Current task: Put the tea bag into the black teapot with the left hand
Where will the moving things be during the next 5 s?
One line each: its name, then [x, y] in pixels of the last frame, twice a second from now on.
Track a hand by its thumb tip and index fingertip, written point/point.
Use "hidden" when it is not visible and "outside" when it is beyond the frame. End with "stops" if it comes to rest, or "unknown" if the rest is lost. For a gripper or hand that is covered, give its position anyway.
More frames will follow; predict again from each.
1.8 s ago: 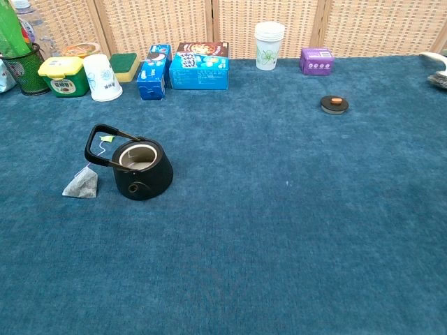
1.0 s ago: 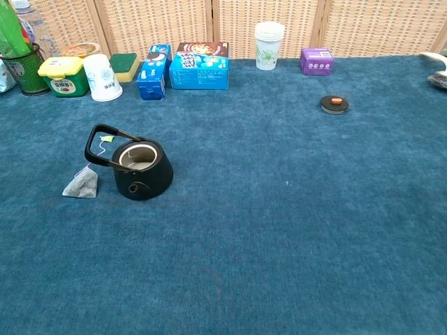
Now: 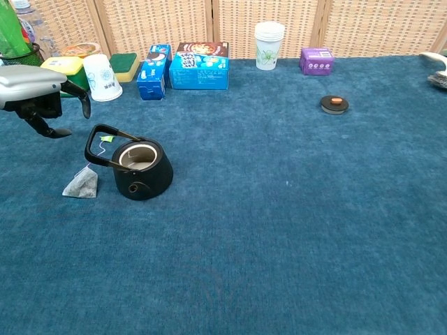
white tea bag with string and tag: [82, 184] [82, 184] [82, 184] [82, 184] [82, 184] [82, 184] [82, 184] [82, 184] [82, 184] [82, 184] [98, 165]
left robot hand: [71, 133]/[87, 117] [85, 133]/[96, 123] [94, 135]/[102, 127] [97, 139]/[104, 130] [100, 141]/[108, 131] [103, 141]/[109, 133] [104, 141]/[109, 135] [104, 139]/[109, 135] [101, 131]/[105, 128] [96, 110]/[100, 106] [94, 74]/[98, 70]

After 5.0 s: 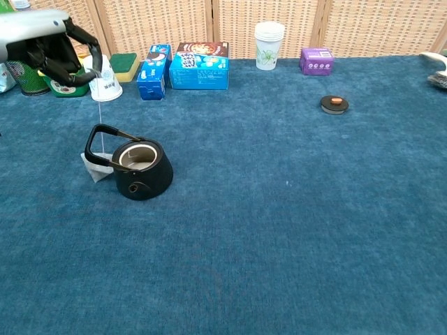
white tea bag with string and tag: [98, 165] [109, 134] [129, 117] [149, 126] [140, 138] [140, 148] [141, 154] stops
left robot hand: [94, 74]/[98, 70] [91, 40]/[93, 35] [95, 14]/[97, 9] [106, 16]/[109, 12] [105, 35]/[109, 31] [104, 52]/[108, 48] [109, 76]/[113, 72] [128, 109]/[132, 105] [148, 151]/[152, 147] [149, 162]/[186, 137] [138, 138]/[191, 124]

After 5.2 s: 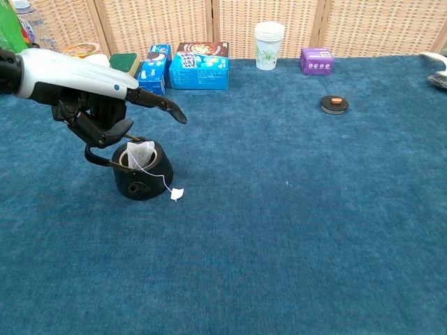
white tea bag with string and tag: [140, 155] [140, 155] [140, 155] [140, 155] [140, 156] [142, 161] [141, 166] stops
left robot hand: [132, 121]/[185, 122] [108, 120]/[159, 126] [96, 125]/[144, 133] [88, 136]/[134, 146] [94, 145]/[135, 156] [105, 147]/[145, 156] [108, 151]/[148, 162] [106, 134]/[149, 142] [98, 107]/[138, 88] [60, 92]/[90, 50] [0, 75]/[19, 41]

